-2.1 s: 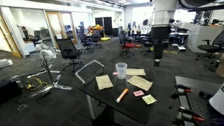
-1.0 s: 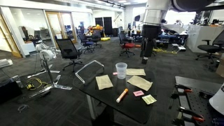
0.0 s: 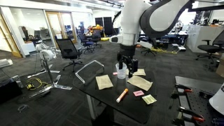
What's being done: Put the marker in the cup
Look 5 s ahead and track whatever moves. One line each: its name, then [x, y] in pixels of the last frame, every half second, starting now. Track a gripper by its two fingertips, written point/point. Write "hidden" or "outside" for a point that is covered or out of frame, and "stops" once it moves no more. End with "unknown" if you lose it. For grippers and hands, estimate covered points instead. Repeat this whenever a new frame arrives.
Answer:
gripper: [120, 69]/[129, 77] [120, 76]/[130, 82] [121, 79]/[131, 85] [120, 80]/[131, 86] [118, 83]/[129, 88] [117, 88]/[129, 93] [116, 90]/[128, 95] [116, 93]/[128, 97] [119, 96]/[127, 98] [121, 97]/[123, 98] [120, 97]/[122, 98]

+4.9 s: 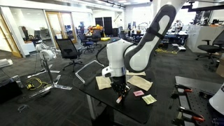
orange and white marker: [122, 96] [118, 92] [114, 82] [113, 70] [114, 63] [114, 62] [113, 61] [111, 58] [109, 56] [110, 53] hidden
gripper: [120, 97]/[123, 98] [115, 93]/[117, 94] [110, 82]/[111, 84] [110, 69]/[110, 71] [111, 61]/[111, 63] [111, 62]/[111, 63] [110, 61]/[109, 62] [107, 57]/[106, 59] [108, 53]/[105, 54] [108, 49]/[106, 50] [115, 49]/[113, 49]

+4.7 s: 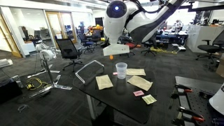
orange and white marker: [111, 52] hidden [120, 56] [120, 60] hidden hidden hidden hidden hidden hidden [122, 71]
gripper: [111, 49]/[108, 50] [119, 47]/[117, 47] [121, 48]/[119, 48] [122, 51]/[119, 51] [123, 53]/[120, 53] [123, 56]/[121, 56] [122, 58]/[120, 58] [123, 60]/[121, 60] [126, 60]/[118, 60] [129, 54]/[119, 54] [131, 44]/[120, 43]

